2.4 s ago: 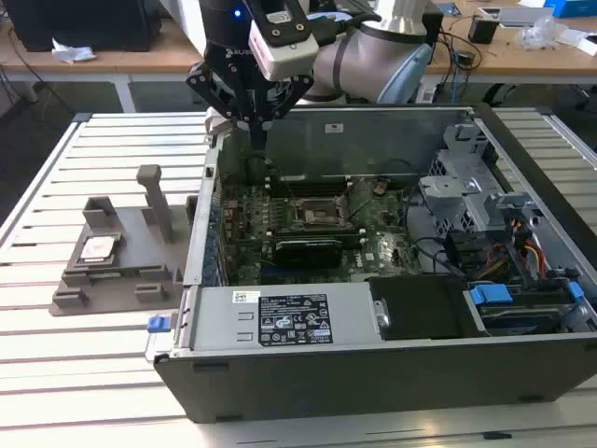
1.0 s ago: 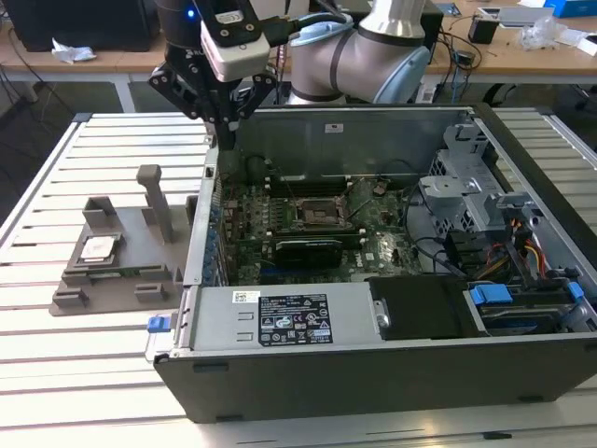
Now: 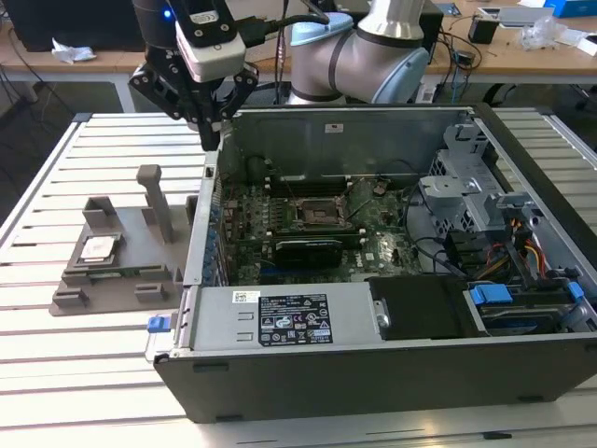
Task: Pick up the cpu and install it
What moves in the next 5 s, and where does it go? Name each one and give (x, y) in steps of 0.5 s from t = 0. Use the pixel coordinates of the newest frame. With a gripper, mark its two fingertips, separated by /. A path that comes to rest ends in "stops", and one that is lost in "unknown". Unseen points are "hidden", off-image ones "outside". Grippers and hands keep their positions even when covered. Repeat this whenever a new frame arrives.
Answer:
gripper: (212, 147)/(212, 147) (202, 147)/(201, 147) (194, 147)/(194, 147) (185, 147)/(185, 147) (178, 148)/(178, 148) (170, 148)/(169, 148) (158, 148)/(158, 148) (146, 148)/(145, 148) (134, 148)/(133, 148) (123, 149)/(122, 149) (114, 149)/(113, 149)

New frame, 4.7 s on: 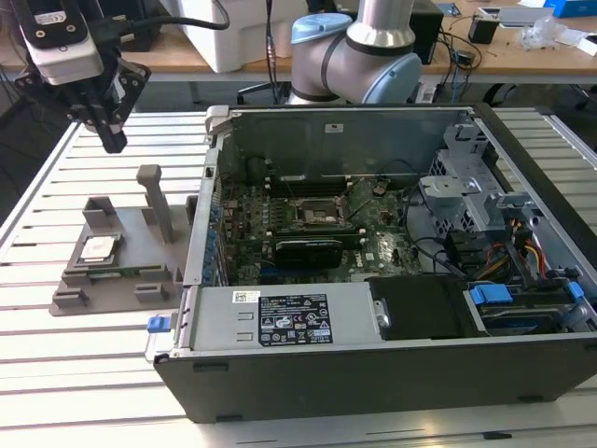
gripper: (120, 149)/(119, 149) (110, 149)/(110, 149) (102, 149)/(101, 149) (88, 149)/(87, 149) (78, 150)/(77, 150) (65, 150)/(65, 150) (53, 150)/(52, 150) (45, 150)/(45, 150) stops

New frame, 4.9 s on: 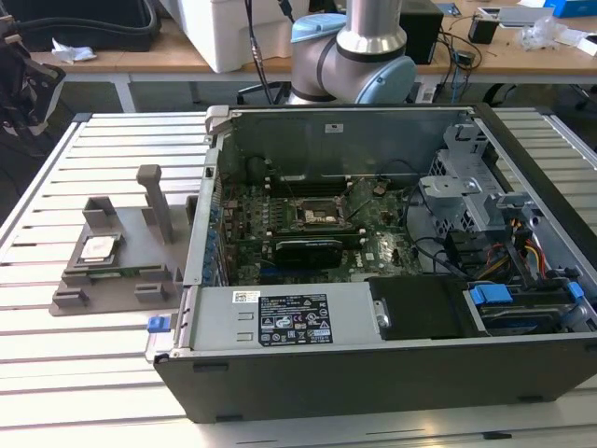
gripper: (45, 150)/(44, 150) (45, 150)/(44, 150) (58, 150)/(31, 150) (67, 148)/(18, 147) (65, 151)/(15, 152) (69, 157)/(18, 159) (72, 163)/(22, 165) (74, 167)/(25, 169) (76, 171)/(27, 173) (78, 175)/(30, 178) (81, 181)/(33, 183)

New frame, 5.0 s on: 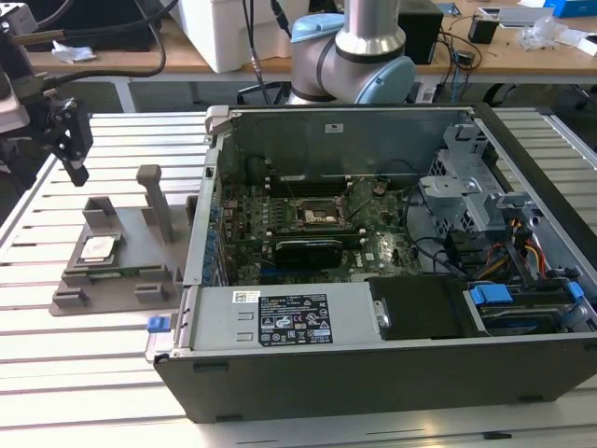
gripper: (81, 181)/(33, 183) (83, 186)/(37, 188) (86, 192)/(40, 194) (88, 196)/(43, 198) (91, 202)/(46, 204) (93, 206)/(49, 208) (96, 212)/(52, 214) (98, 216)/(55, 218) (102, 224)/(60, 226) (105, 229)/(63, 231) (107, 233)/(65, 235)

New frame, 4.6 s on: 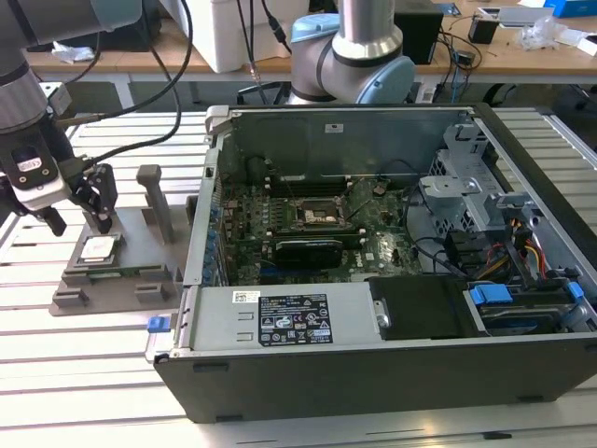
gripper: (105, 230)/(63, 232) (107, 234)/(66, 236) (109, 238)/(68, 240) (111, 241)/(70, 243) (112, 244)/(72, 247) (113, 247)/(74, 249) (115, 250)/(76, 252) (116, 252)/(77, 254) (118, 256)/(80, 258) (120, 252)/(82, 254) (115, 248)/(78, 250)

